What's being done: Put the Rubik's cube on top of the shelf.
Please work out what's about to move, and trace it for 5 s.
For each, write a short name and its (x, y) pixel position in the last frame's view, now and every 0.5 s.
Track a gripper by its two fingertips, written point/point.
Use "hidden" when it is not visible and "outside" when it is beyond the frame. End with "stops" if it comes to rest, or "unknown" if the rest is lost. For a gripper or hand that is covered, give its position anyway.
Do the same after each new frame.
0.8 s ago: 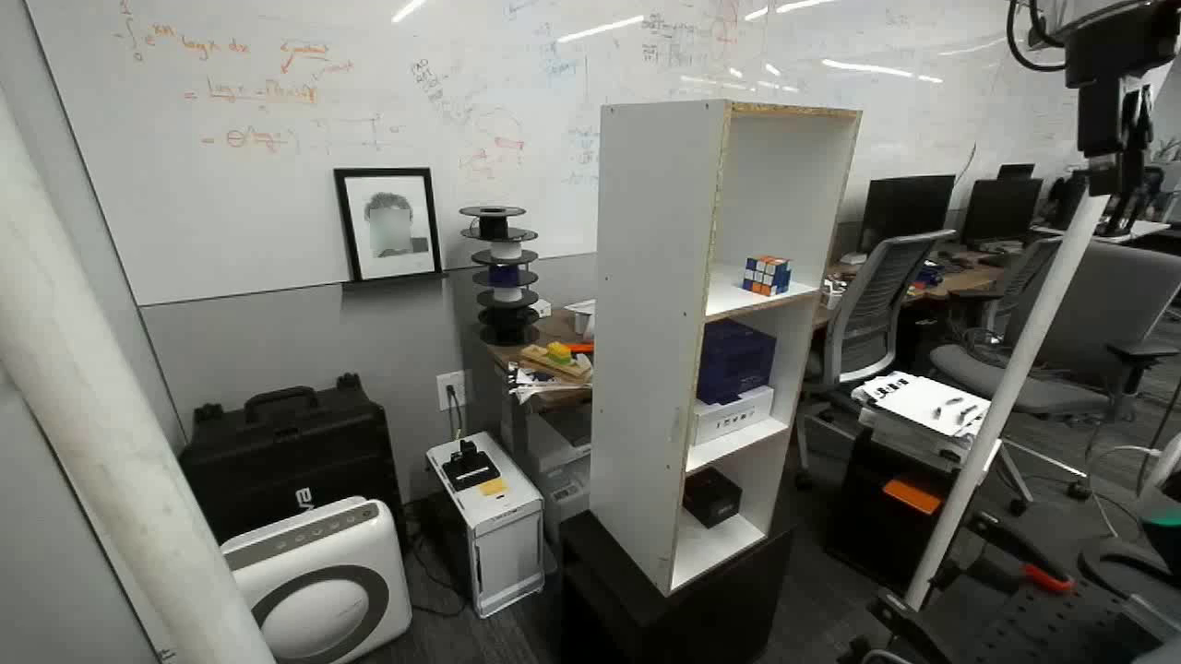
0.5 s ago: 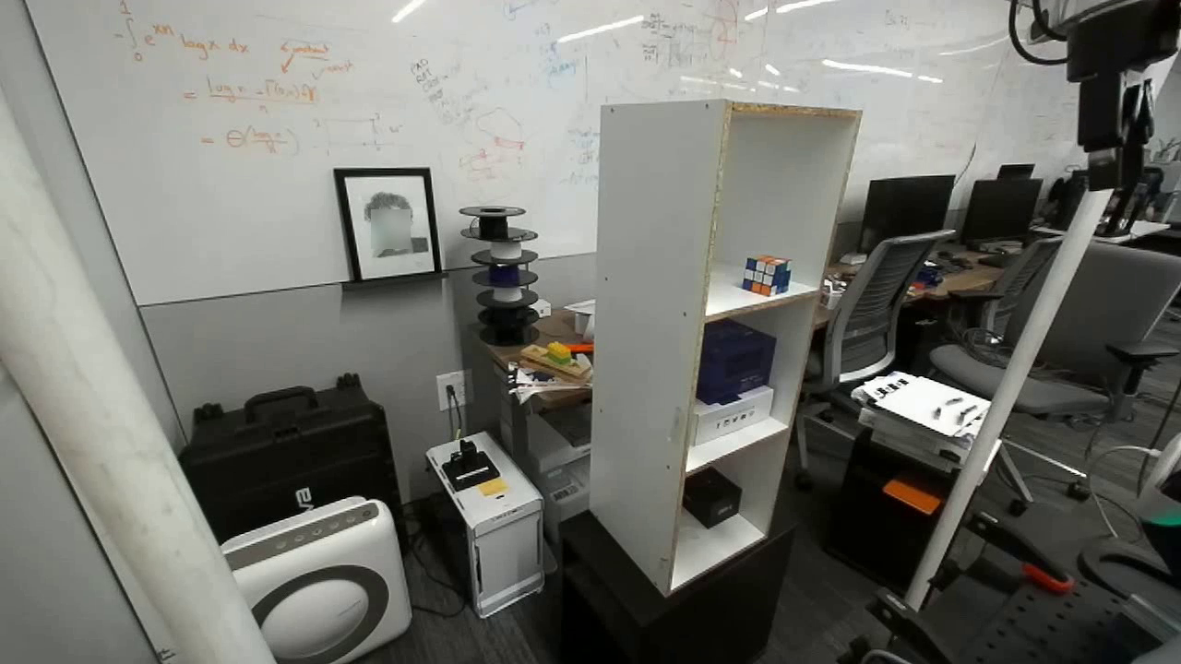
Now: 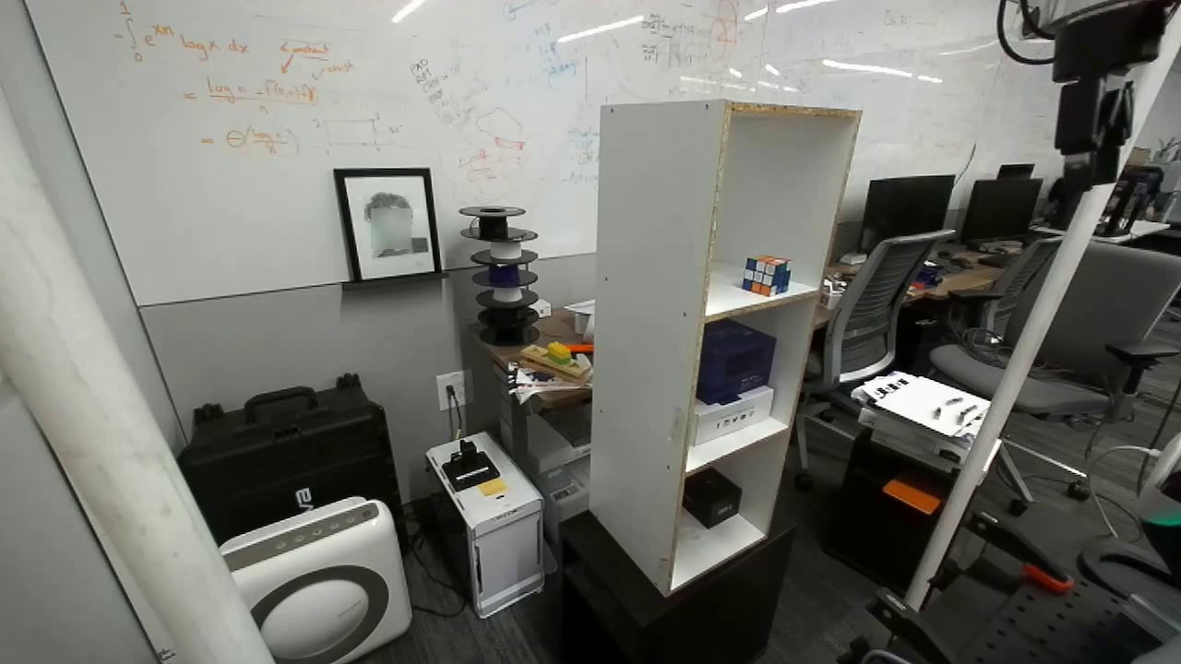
Rubik's cube: (766, 275) (766, 275) (766, 275) (766, 275) (766, 275) (774, 275) (816, 258) (864, 185) (840, 112) (817, 84) (794, 63)
gripper: (1103, 183)/(1080, 192) (941, 206)/(907, 215) (849, 259)/(816, 265) (803, 254)/(770, 259) (784, 267)/(755, 271) (784, 272)/(762, 275) (826, 256)/(804, 258) (876, 184)/(852, 183) (852, 112)/(823, 108) (838, 55)/(806, 46) (809, 66)/(777, 58)

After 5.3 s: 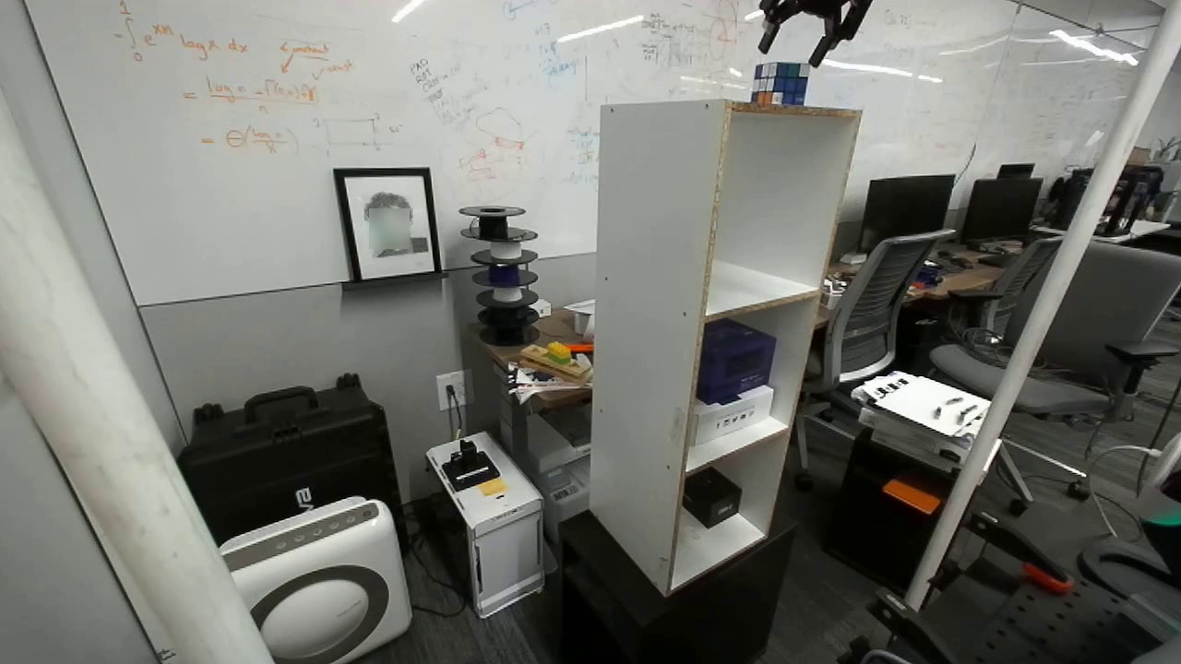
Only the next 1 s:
gripper: (812, 65)/(765, 54) (861, 23)/(809, 10) (959, 14)/(903, 5)

